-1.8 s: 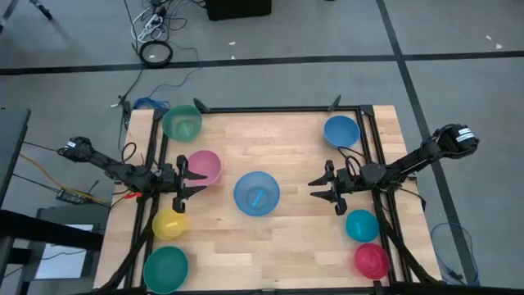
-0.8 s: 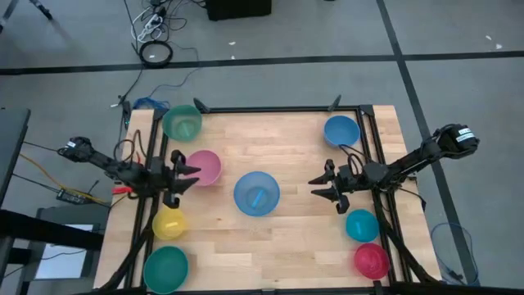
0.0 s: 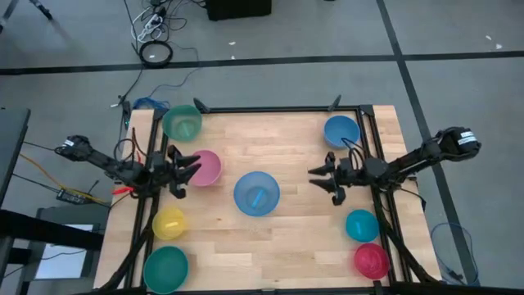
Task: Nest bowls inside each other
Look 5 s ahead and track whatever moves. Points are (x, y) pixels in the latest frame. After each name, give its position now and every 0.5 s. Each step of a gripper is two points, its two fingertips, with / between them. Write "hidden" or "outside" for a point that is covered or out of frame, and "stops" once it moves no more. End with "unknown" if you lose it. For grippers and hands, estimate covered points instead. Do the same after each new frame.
translucent green bowl: (182, 123) (182, 123) (182, 123) (182, 123) (182, 123) (182, 123) (182, 123) (191, 117) (222, 137) (244, 164) (251, 181)
robot's left gripper: (200, 158)/(202, 165) (218, 161)/(221, 167) (199, 129)/(205, 135) (189, 134)/(195, 139) (191, 131)/(196, 136) (187, 131)/(193, 136) (190, 137)/(195, 142) (198, 137)/(198, 137) (234, 149)/(234, 149) (253, 206)/(253, 206) (252, 210)/(252, 213)
robot's right gripper: (309, 179)/(308, 171) (308, 147)/(310, 143) (308, 150)/(309, 145) (305, 155)/(305, 150) (301, 151)/(299, 146) (301, 147)/(300, 141) (303, 143)/(302, 138) (303, 140)/(302, 135) (304, 134)/(304, 129) (307, 129)/(306, 125) (306, 135)/(305, 131)

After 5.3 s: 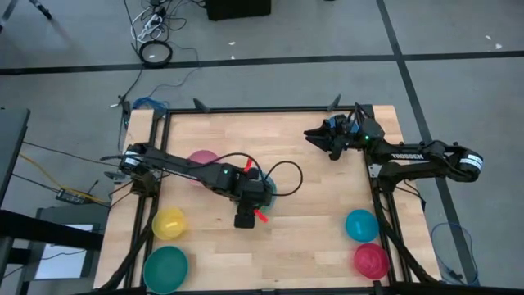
light pink bowl: (202, 168) (202, 168) (202, 168) (202, 168) (203, 168) (206, 166) (216, 162) (236, 176) (252, 195) stops
robot's left gripper: (256, 196)/(255, 207) (253, 196)/(253, 211) (261, 206)/(260, 216) (256, 189)/(257, 200) (214, 174)/(216, 183) (211, 180)/(214, 188) (218, 181)/(218, 181) (246, 197)/(246, 197) (252, 210)/(252, 214) (246, 175)/(250, 191) (219, 147)/(226, 163)
robot's right gripper: (306, 138)/(304, 133) (306, 137)/(305, 131) (306, 136)/(305, 131) (306, 137)/(304, 131) (306, 137)/(304, 132) (305, 135)/(304, 129) (305, 134)/(303, 129) (305, 134)/(303, 129) (304, 139)/(302, 133) (306, 151)/(309, 145) (330, 151)/(337, 143)

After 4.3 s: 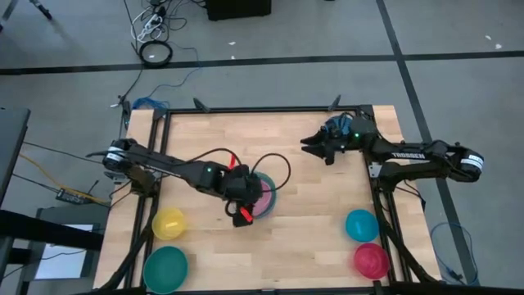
opaque blue bowl: (341, 132) (341, 132) (341, 132) (341, 132) (324, 142) (294, 159) (273, 174) (260, 187) (249, 196) stops
robot's left gripper: (253, 192)/(254, 205) (232, 156)/(238, 172) (203, 142)/(212, 156) (196, 145)/(206, 160) (194, 152)/(204, 167) (190, 150)/(198, 163) (189, 150)/(196, 162) (177, 156)/(185, 167) (190, 202)/(193, 214) (180, 256)/(182, 270) (171, 289)/outside
robot's right gripper: (302, 148)/(301, 142) (322, 146)/(328, 139) (331, 152)/(338, 145) (332, 149)/(337, 144) (322, 153)/(322, 152) (294, 170)/(294, 170) (266, 202)/(266, 202) (256, 212)/(256, 209) (260, 185)/(261, 166) (294, 120)/(301, 105) (298, 111)/(306, 97)

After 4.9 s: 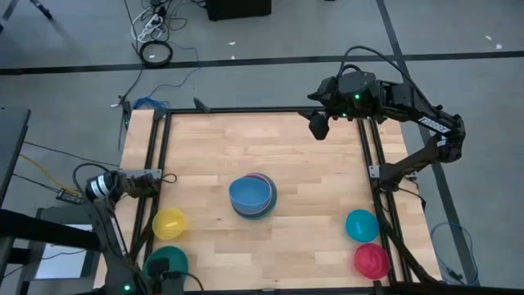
dark green bowl: (165, 270) (176, 254) (186, 239) (208, 213) (241, 181) (253, 195) (249, 193) stops
small turquoise bowl: (362, 225) (362, 225) (362, 225) (362, 225) (362, 225) (362, 225) (362, 225) (362, 225) (359, 224) (355, 221) (351, 218)
robot's left gripper: (170, 289)/outside (173, 280)/(174, 293) (178, 280)/(178, 280) (213, 227)/(213, 227) (241, 204)/(241, 204) (249, 217)/(249, 217) (245, 208)/(245, 213) (249, 196)/(249, 212) (226, 185)/(229, 203) (218, 187)/(222, 206) (215, 188)/(219, 206)
robot's right gripper: (298, 112)/(307, 98) (296, 109)/(305, 94) (297, 107)/(304, 94) (296, 134)/(302, 120) (299, 175)/(303, 160) (315, 173)/(319, 157) (322, 187)/(325, 171) (337, 205)/(345, 193) (342, 228)/(352, 219) (347, 235)/(356, 228) (345, 235)/(350, 232)

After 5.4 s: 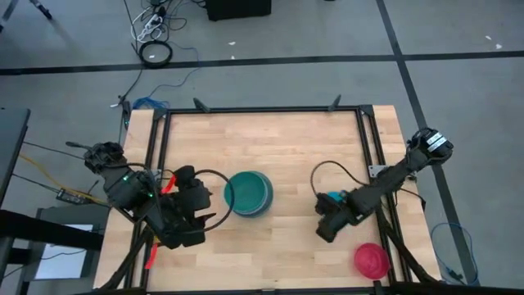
small turquoise bowl: (334, 207) (295, 185) (244, 192) stops
yellow bowl: (169, 223) hidden (169, 223) (169, 223) (169, 223) (169, 223) (171, 223) (177, 217) (208, 200) (234, 190) (245, 193)
robot's left gripper: (212, 194)/(215, 213) (198, 219)/(199, 234) (173, 220)/(177, 233) (163, 227)/(168, 240) (162, 229)/(168, 241) (170, 233)/(175, 244) (176, 233)/(179, 239) (185, 231)/(185, 231) (211, 214)/(211, 214) (240, 203)/(240, 203) (244, 206)/(244, 212)
robot's right gripper: (327, 219)/(327, 219) (292, 201)/(292, 201) (255, 208)/(255, 208) (251, 211)/(251, 209) (245, 199)/(244, 183) (274, 152)/(275, 134) (289, 152)/(291, 132) (289, 150)/(293, 130) (289, 149)/(293, 130) (303, 153)/(306, 135) (324, 180)/(329, 164)

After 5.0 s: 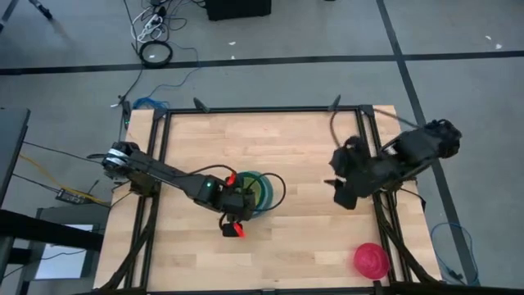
translucent green bowl: (251, 194) (251, 194) (251, 194) (251, 194) (251, 194) (251, 194) (251, 194) (251, 194) (252, 194) (256, 190) (260, 186)
opaque blue bowl: (250, 194) (250, 194) (250, 194) (250, 194) (250, 194) (250, 194) (250, 194) (250, 194) (251, 193) (255, 189) (259, 185)
dark green bowl: (246, 193) (246, 193) (246, 193) (246, 193) (246, 193) (246, 193) (246, 193) (246, 193) (247, 192) (255, 189) (259, 185)
small turquoise bowl: (246, 193) (246, 193) (246, 193) (246, 193) (246, 193) (246, 193) (246, 193) (246, 193) (247, 193) (255, 189) (259, 185)
crimson bowl: (372, 261) (372, 261) (371, 261) (370, 260) (372, 257) (371, 257) (329, 223) (280, 197) (254, 192) (256, 188) (260, 185)
robot's left gripper: (244, 206)/(244, 212) (242, 206)/(241, 219) (238, 178)/(240, 193) (239, 162)/(241, 178) (237, 162)/(240, 178) (232, 165)/(235, 181) (228, 163)/(231, 179) (208, 167)/(213, 179) (188, 167)/(195, 178) (190, 173)/(196, 184) (189, 178)/(195, 188)
robot's right gripper: (324, 180)/(329, 164) (341, 235)/(348, 224) (355, 269)/(364, 261) (351, 281)/(360, 274) (359, 274)/(367, 268) (359, 272)/(363, 270) (322, 236)/(322, 236) (275, 210)/(275, 210) (252, 211)/(252, 211) (258, 199)/(258, 199) (269, 198)/(269, 188)

